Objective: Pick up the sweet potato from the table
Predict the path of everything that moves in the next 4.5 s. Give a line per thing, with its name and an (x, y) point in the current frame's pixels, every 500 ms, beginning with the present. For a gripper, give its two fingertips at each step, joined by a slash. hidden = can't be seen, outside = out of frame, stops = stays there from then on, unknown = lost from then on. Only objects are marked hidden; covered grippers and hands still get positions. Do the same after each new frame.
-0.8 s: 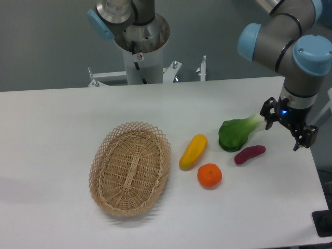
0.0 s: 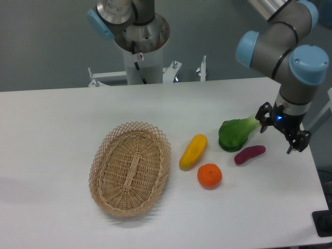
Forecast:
purple sweet potato: (250, 154) (250, 154) (250, 154) (250, 154) (250, 154) (253, 158) (260, 164) (246, 164) (236, 162) (234, 160)
gripper: (290, 149)/(265, 130) (279, 161)/(256, 143) (273, 162)/(252, 144) (265, 162)/(245, 145) (261, 164)/(242, 148) (256, 161)/(251, 156) (265, 164)/(259, 160) (248, 171)/(241, 167) (237, 161)/(228, 159) (237, 162)/(228, 159)

